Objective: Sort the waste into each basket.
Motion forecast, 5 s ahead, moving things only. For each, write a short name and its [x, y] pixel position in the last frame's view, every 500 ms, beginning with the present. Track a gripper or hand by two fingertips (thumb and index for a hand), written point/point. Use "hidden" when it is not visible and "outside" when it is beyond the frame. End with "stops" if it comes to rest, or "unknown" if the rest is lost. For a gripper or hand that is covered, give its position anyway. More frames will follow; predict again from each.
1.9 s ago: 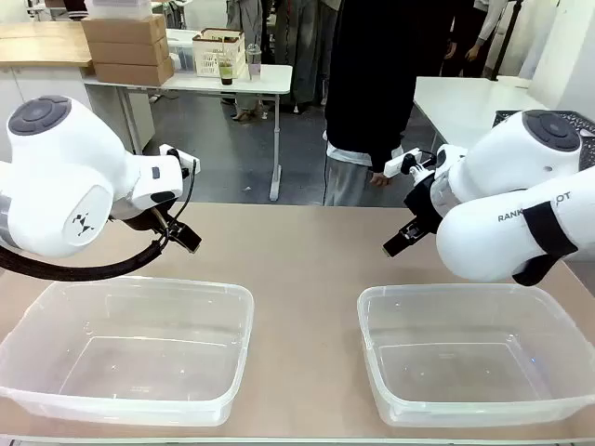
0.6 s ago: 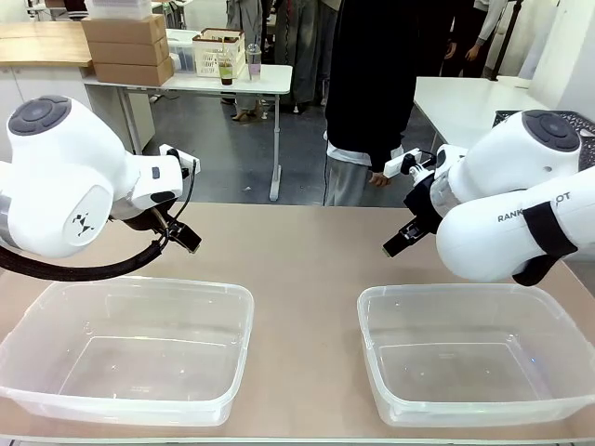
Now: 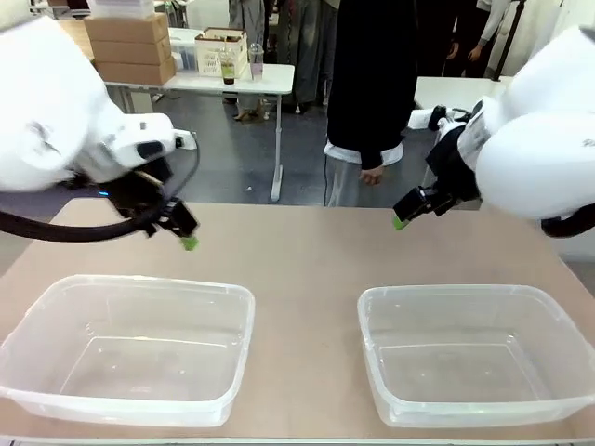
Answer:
dark grey woven basket: hidden [552, 151] [550, 156] [536, 185] [523, 213] [512, 236] stops
crushed red can: hidden hidden hidden hidden hidden [506, 233] [507, 234] [495, 214] [490, 207] [494, 218] [498, 229]
crushed black can: hidden hidden hidden hidden hidden [524, 210] [524, 212] [519, 216] [517, 220] [520, 224] [522, 229]
hand on the left: [382, 178]/[377, 184] [337, 179]/[332, 185] [306, 191]/[302, 199] [314, 195]/[309, 202] [322, 199]/[317, 206] [351, 191]/[348, 200] [474, 204]/[477, 218] [500, 205]/[495, 217] [485, 194]/[477, 207] [491, 199]/[485, 216] [496, 204]/[493, 226]
hand on the right: outside outside outside outside outside [528, 161]/[543, 182] [517, 194]/[540, 210] [514, 212]/[536, 235] [506, 212]/[535, 238] [508, 211]/[538, 232] [510, 210]/[542, 226]
robot's left gripper: [189, 246]/[153, 233] [149, 220]/[109, 214] [136, 203]/[117, 211] outside/[15, 178] outside/[25, 181] outside/[20, 181] outside outside outside outside [12, 312]/outside
robot's right gripper: [434, 213]/[395, 223] [465, 199]/[420, 210] [441, 197]/[406, 184] [588, 111]/outside outside outside [502, 143]/[488, 76] [326, 237]/[276, 202] [324, 236]/[274, 200] [261, 306]/[201, 270] [269, 348]/[206, 334]

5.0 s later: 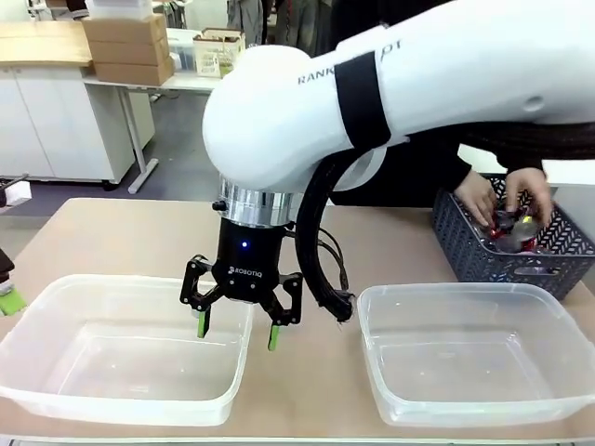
clear plastic bin: [125, 348] [125, 348] [125, 348] [125, 348] [125, 348] [125, 348] [122, 348] [119, 345] [127, 342] [146, 313] [157, 302]
crushed red can: [498, 229] hidden [523, 224] [522, 236] [508, 227] [511, 235] [516, 224] [530, 237] [509, 234] [517, 238] [521, 239]
crushed black can: [522, 229] [524, 237] [503, 233] [498, 239] [502, 243] [502, 245] [502, 245] [506, 246] [502, 246] hidden [505, 249]
hand on the left: [496, 204]/[493, 226] [513, 215]/[521, 230] [495, 209]/[490, 227] [516, 210]/[522, 229] [483, 202]/[482, 216] [522, 223]/[530, 242] [514, 221]/[500, 236] [527, 227]/[516, 241] [494, 202]/[491, 220] [522, 237]/[529, 255] [516, 229]/[521, 246]
hand on the right: [510, 210]/[542, 226] [518, 206]/[538, 226] [506, 216]/[538, 229] [530, 219]/[544, 230] [509, 213]/[532, 233] [521, 212]/[532, 226] [528, 215]/[545, 226] [534, 209]/[550, 218] [497, 226]/[539, 248] [497, 200]/[520, 219] [500, 203]/[528, 223]
robot's left gripper: [12, 312]/outside [11, 310]/outside [41, 308]/[3, 309] [61, 320]/[21, 316] [64, 325]/[21, 315] [57, 327]/[25, 316] [46, 326]/[36, 323] [43, 321]/[40, 321] [43, 329]/[40, 329] [48, 291]/[45, 291] [57, 285]/[54, 285]
robot's right gripper: [269, 348]/[206, 334] [267, 356]/[206, 344] [265, 359]/[207, 353] [266, 347]/[209, 338] [268, 345]/[211, 336] [258, 349]/[216, 343] [248, 347]/[236, 345] [244, 345]/[239, 344] [261, 323]/[256, 322] [299, 307]/[293, 307] [301, 304]/[295, 303]

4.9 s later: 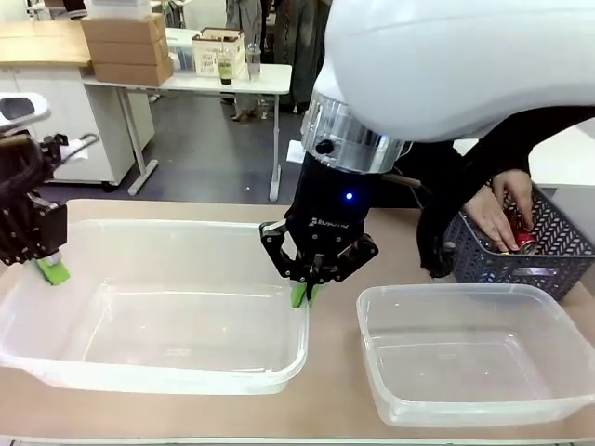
clear plastic bin: [152, 306] [173, 289] [254, 263] [301, 261] [296, 266] stops
crushed red can: [521, 239] [521, 239] [521, 232] [522, 235] [534, 242] [550, 236] [497, 218] [426, 231] [355, 244] [296, 257] [291, 265]
crushed black can: [504, 249] [508, 247] [506, 246] [506, 246] [506, 246] [502, 242] [509, 241] [511, 239] [513, 238] [511, 215] [389, 173]
crushed red can: [526, 250] [529, 249] [529, 249] [529, 249] [531, 250] [530, 249] [527, 243] [517, 235] [508, 228] stops
hand on the left: [510, 230]/[516, 249] [539, 221]/[539, 236] [521, 233]/[525, 250] [508, 223]/[508, 240] [514, 237]/[508, 250] [507, 221]/[496, 232] [497, 204]/[485, 214] [429, 208]/[418, 221] [361, 212]/[351, 228] [343, 187]/[338, 207] [358, 143]/[347, 177]
hand on the right: [499, 206]/[529, 228] [505, 191]/[525, 203] [506, 195]/[519, 212] [504, 203]/[517, 221] [508, 206]/[526, 220] [514, 209]/[546, 219] [516, 223]/[549, 251] [515, 224]/[544, 244] [513, 226]/[538, 238] [512, 206]/[531, 211] [512, 190]/[533, 199]
robot's left gripper: [59, 281]/[56, 281] [75, 265]/[72, 266] [149, 239]/[145, 240] [196, 238]/[192, 239] [196, 245]/[192, 246] stops
robot's right gripper: [304, 303]/[298, 302] [315, 290]/[310, 290] [378, 263]/[373, 262] [420, 257]/[415, 255] [410, 259]/[405, 257] stops

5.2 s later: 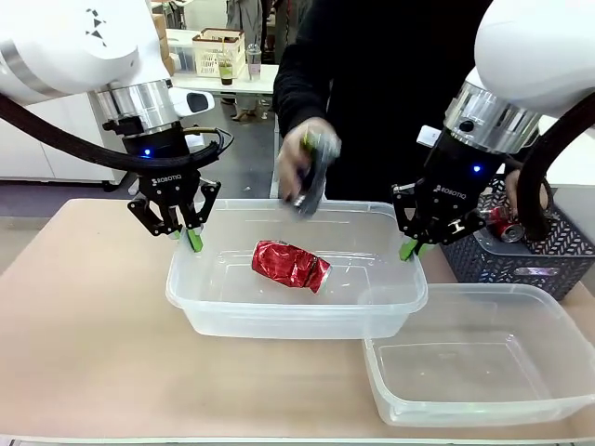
clear plastic bin: [297, 269] [297, 269] [297, 269] [297, 269] [297, 269] [297, 269] [296, 267] [303, 216] [306, 208] stops
crushed red can: [291, 266] [284, 269] [283, 270] [283, 271] [282, 272] [282, 273] [281, 272] [289, 224] [292, 217] stops
crushed black can: [314, 174] [284, 278] [266, 287] [248, 297] [234, 305] [234, 305] [233, 303] [250, 249] [256, 240] stops
crushed red can: [505, 226] [503, 224] [446, 239] [389, 254] [343, 267] [337, 272] [335, 272] [331, 229] [330, 222] stops
hand on the left: [319, 151]/[297, 193] [359, 154]/[337, 176] [357, 165]/[338, 187] [355, 175]/[339, 198] [346, 178]/[334, 201] [308, 147]/[302, 172] [272, 178]/[263, 191] [265, 183]/[254, 196] [264, 194]/[253, 203] [259, 199]/[251, 207] [259, 198]/[252, 208]
hand on the right: [513, 207]/[537, 219] [496, 223]/[517, 231] [504, 197]/[523, 201] [513, 171]/[528, 171] [521, 151]/[533, 147] outside [358, 191]/[370, 200] [352, 189]/[364, 197] [351, 196]/[362, 205] [351, 199]/[360, 211] [351, 199]/[360, 211]
robot's left gripper: [198, 249]/[194, 250] [198, 249]/[194, 250] [198, 249]/[194, 250] [198, 249]/[194, 250] [198, 249]/[194, 250] [198, 249]/[194, 250] [197, 247]/[194, 248] [222, 197]/[219, 197] [227, 195]/[224, 196] [227, 197]/[224, 198] [234, 195]/[217, 197]
robot's right gripper: [409, 260]/[404, 258] [409, 260]/[404, 258] [409, 260]/[404, 258] [409, 260]/[404, 258] [409, 260]/[404, 258] [409, 260]/[404, 258] [406, 256]/[402, 255] [399, 204]/[395, 203] [395, 204]/[391, 203] [396, 203]/[392, 203] [404, 204]/[384, 200]

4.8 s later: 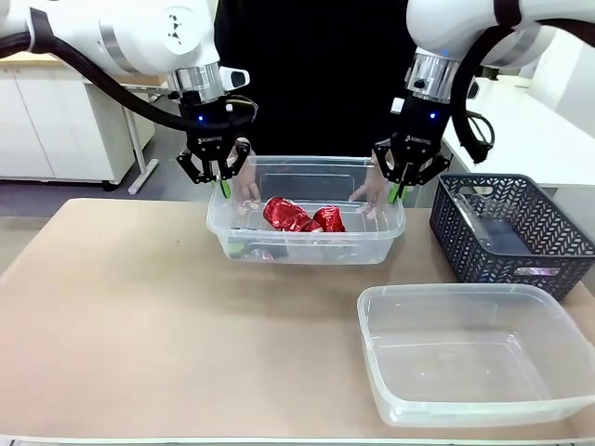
clear plastic bin: [307, 210] [307, 210] [307, 210] [307, 210] [306, 211] [304, 212] [304, 202] [253, 174] [176, 177] [81, 215] [80, 218]
crushed red can: [292, 218] [292, 218] [292, 218] [292, 218] [291, 218] [289, 219] [288, 208] [246, 188] [185, 188] [114, 212] [114, 215]
crushed black can: [256, 242] [256, 242] [256, 242] [256, 242] [256, 243] [255, 244] [258, 237] hidden hidden [86, 198] [91, 201]
crushed red can: [329, 224] [329, 224] [329, 224] [329, 224] [328, 225] [326, 226] [325, 214] [265, 173] [174, 175] [66, 229] [69, 233]
hand on the left: [259, 199]/[251, 207] [258, 198]/[253, 208] [251, 156]/[258, 200] [249, 154]/[258, 200] [247, 154]/[257, 200] [244, 154]/[256, 200] [237, 150]/[250, 195] outside outside [113, 166]/[102, 178] [207, 161]/[202, 173]
hand on the right: [351, 199]/[360, 211] [351, 199]/[360, 211] [374, 155]/[351, 200] [374, 155]/[351, 200] [373, 157]/[350, 201] [374, 161]/[349, 202] [368, 154]/[347, 192] [308, 141]/[292, 194] [272, 134]/[259, 195] outside outside
robot's left gripper: [227, 197]/[224, 197] [244, 189]/[208, 194] [243, 173]/[204, 178] [245, 170]/[198, 177] [245, 169]/[199, 175] [241, 166]/[195, 172] [206, 157]/[147, 163] [207, 174]/[150, 179] [307, 230]/[243, 244] [389, 292]/[323, 302] [383, 314]/[318, 320]
robot's right gripper: [395, 203]/[391, 203] [418, 193]/[381, 184] [420, 184]/[381, 172] [423, 186]/[378, 172] [423, 186]/[378, 172] [433, 180]/[386, 166] [560, 199]/[501, 189] [567, 211]/[509, 205] outside/[563, 262] outside/[587, 280] outside/[577, 290]

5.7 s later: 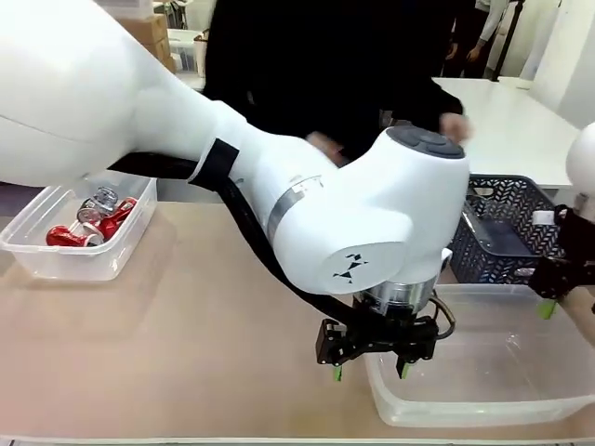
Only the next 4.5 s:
clear plastic bin: [478, 353] [481, 352] [484, 352] [487, 351] [493, 352] [474, 340] [417, 313] [357, 287] [309, 266] [308, 268]
clear plastic bottle: [474, 224] [477, 227] [480, 230] [482, 233] [486, 235] [485, 233] [488, 234] [490, 235] [491, 235] [486, 230]
hand on the left: [339, 153]/[341, 165] [389, 174]/[390, 186] [438, 195]/[438, 208] [488, 216]/[486, 229] [515, 211]/[511, 230] [506, 203]/[500, 222] [495, 198]/[492, 216] [494, 210]/[493, 227] [491, 218]/[490, 234] [477, 207]/[474, 225]
hand on the right: [446, 138]/[462, 141] [462, 165]/[483, 172] [478, 193]/[505, 202] [495, 220]/[526, 232] [489, 181]/[507, 196] outside [502, 227]/[530, 239] [493, 205]/[519, 233] [484, 191]/[509, 228] [478, 207]/[504, 233]
robot's left gripper: [402, 375]/[341, 374] [397, 364]/[340, 368] [374, 367]/[365, 368] [379, 369]/[374, 370] [383, 368]/[380, 369] [361, 339]/[359, 340] [246, 283]/[244, 283] [195, 266]/[192, 267] [199, 277]/[196, 278] [197, 278]/[195, 278]
robot's right gripper: outside/[546, 314] [593, 326]/[541, 323] [567, 333]/[563, 333] [567, 331]/[563, 331] [567, 332]/[564, 332] outside [487, 289]/[484, 288] [419, 249]/[416, 249] [410, 247]/[407, 247] [409, 248]/[406, 248]

